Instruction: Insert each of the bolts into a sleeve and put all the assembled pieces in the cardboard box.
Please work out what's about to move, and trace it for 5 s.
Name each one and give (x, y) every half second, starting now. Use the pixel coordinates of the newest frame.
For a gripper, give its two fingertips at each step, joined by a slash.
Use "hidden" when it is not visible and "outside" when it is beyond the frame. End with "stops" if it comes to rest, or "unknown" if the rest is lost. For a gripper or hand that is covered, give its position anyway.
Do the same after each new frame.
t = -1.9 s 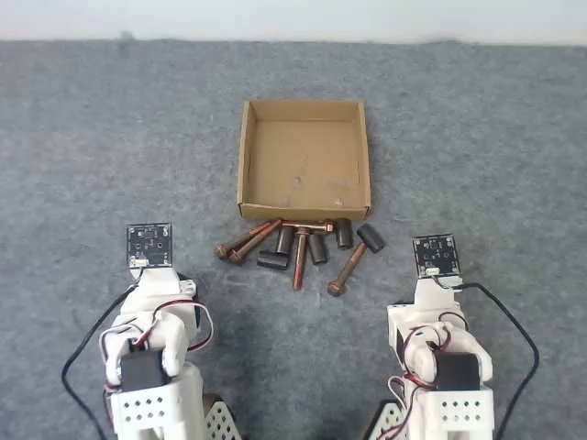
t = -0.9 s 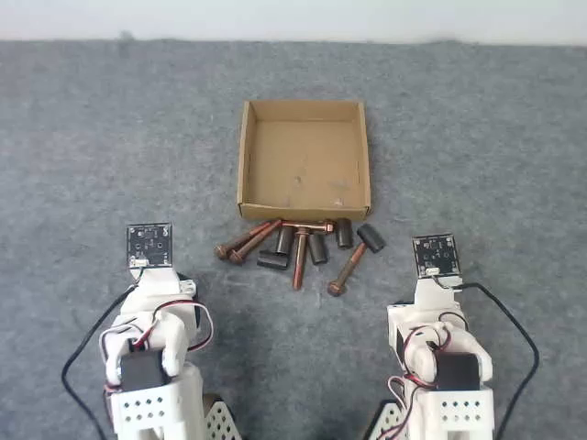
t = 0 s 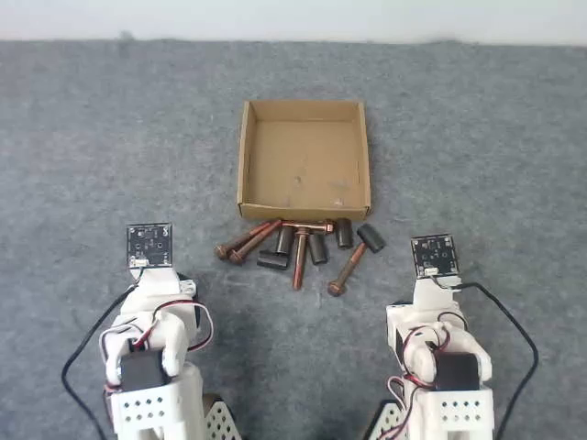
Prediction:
left gripper: (163, 273)/(171, 272) (163, 273)/(171, 272) (169, 271)/(176, 271) (172, 256)/(179, 256) (169, 226)/(176, 226) (164, 207)/(171, 206) (176, 227)/(185, 225) (180, 236)/(188, 234) (180, 240)/(189, 238) stops
right gripper: (415, 300)/(423, 299) (415, 300)/(423, 299) (415, 299)/(423, 298) (415, 299)/(423, 298) (415, 299)/(423, 298) (415, 299)/(423, 298) (415, 294)/(423, 293) (421, 272)/(428, 270) (410, 259)/(421, 255) (390, 253)/(406, 246) (370, 246)/(392, 236)

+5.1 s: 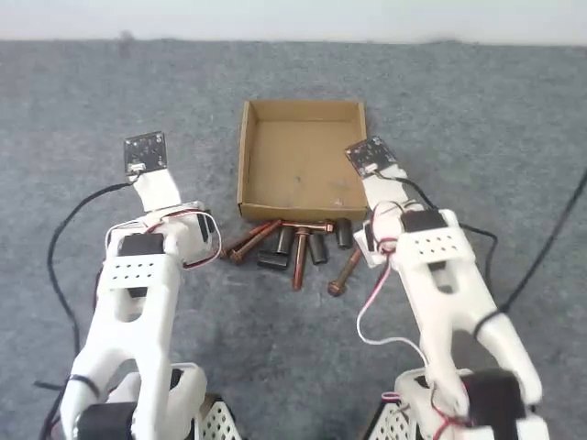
left gripper: (176, 240)/(185, 237) (176, 240)/(185, 237) (176, 241)/(185, 238) (218, 241)/(230, 242) (259, 242)/(274, 246) (289, 247)/(308, 255) (300, 261)/(325, 272) (310, 267)/(338, 280) (321, 269)/(348, 283) (328, 270)/(349, 280) (325, 266)/(339, 277)
right gripper: (367, 244)/(390, 233) (362, 244)/(382, 231) (382, 238)/(399, 229) (410, 238)/(427, 233) (437, 238)/(454, 237) (453, 237)/(471, 239) stops

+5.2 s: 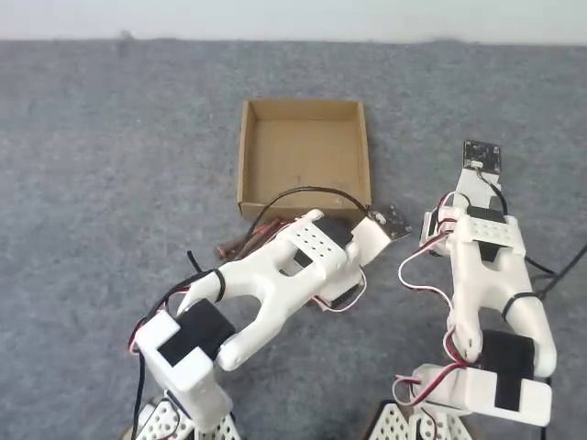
copper bolt: hidden hidden (182, 193) (163, 192) hidden hidden hidden hidden hidden hidden hidden
left gripper: (324, 265)/(335, 276) (276, 254)/(287, 262) (179, 205)/(193, 200) (163, 213)/(176, 204) (161, 235)/(173, 226) (163, 236)/(175, 227) (168, 238)/(181, 231) (179, 240)/(192, 237) (190, 243)/(203, 243) (194, 246)/(208, 248) (189, 250)/(202, 252)

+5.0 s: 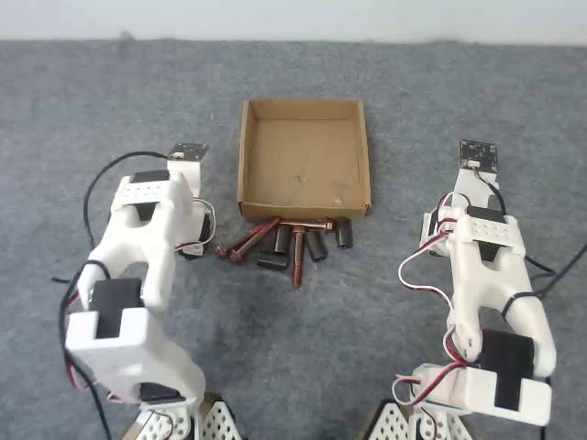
copper bolt: hidden hidden hidden hidden hidden hidden hidden hidden (194, 216) (184, 227) (176, 235)
cardboard box: (305, 159) (307, 155) (310, 152) stops
left gripper: (189, 250)/(202, 252) (215, 222)/(228, 225) (229, 199)/(242, 203) (222, 192)/(234, 198) (212, 186)/(223, 194) (202, 183)/(214, 189) (195, 185)/(208, 189) (187, 192)/(200, 194) (188, 201)/(201, 202) (175, 214)/(188, 212) (165, 223)/(178, 218)

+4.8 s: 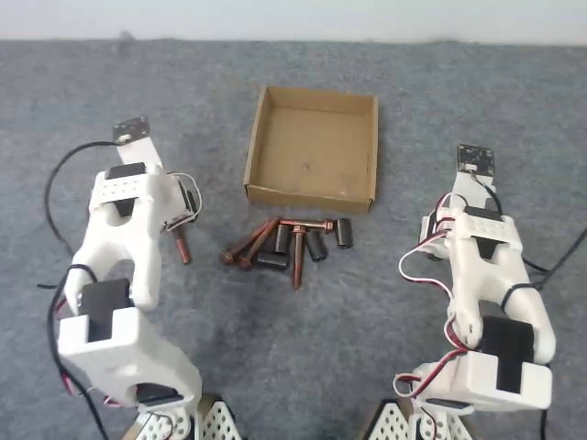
copper bolt: (176, 235) (177, 235) (175, 236) (170, 245) (172, 254) stops
dark metal sleeve: hidden hidden hidden hidden hidden hidden hidden (458, 171) (447, 176) (417, 175) (405, 163)
left gripper: (165, 223)/(178, 218) (166, 223)/(179, 218) (166, 224)/(179, 221) (158, 233)/(172, 229) (160, 242)/(173, 238) (161, 246)/(174, 243) stops
right gripper: (450, 240)/(468, 241) (450, 240)/(468, 241) (450, 241)/(468, 242) (450, 241)/(468, 242) (452, 227)/(470, 230) (458, 195)/(475, 198) (463, 160)/(480, 165) (451, 167)/(470, 172) (437, 173)/(456, 180) (407, 173)/(426, 179) (395, 161)/(414, 165)

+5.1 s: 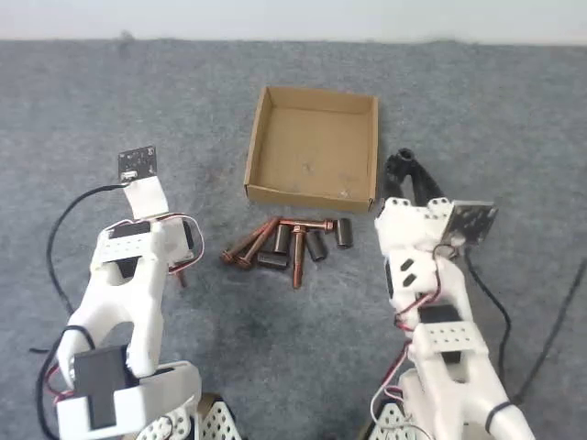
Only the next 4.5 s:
copper bolt: (172, 258) (172, 258) (172, 258) (172, 258) (172, 258) (177, 249) (182, 236) (218, 160) (226, 149) (242, 158)
dark metal sleeve: (404, 160) (394, 163) (383, 167) (370, 174) (368, 190) (354, 204) (338, 218) (337, 220) (317, 228) (305, 233)
left gripper: (161, 247)/(174, 243) (161, 247)/(174, 243) (161, 247)/(174, 243) (161, 247)/(174, 243) (161, 247)/(174, 243) (166, 236)/(180, 233) (172, 223)/(186, 221) (209, 147)/(225, 145) (217, 141)/(232, 138) (233, 154)/(249, 151)
right gripper: (393, 159)/(413, 162) (384, 163)/(404, 164) (373, 167)/(394, 166) (360, 175)/(381, 172) (358, 190)/(379, 187) (345, 205)/(365, 201) (328, 219)/(349, 214) (327, 221)/(348, 216) (308, 231)/(327, 225) (296, 237)/(316, 229)

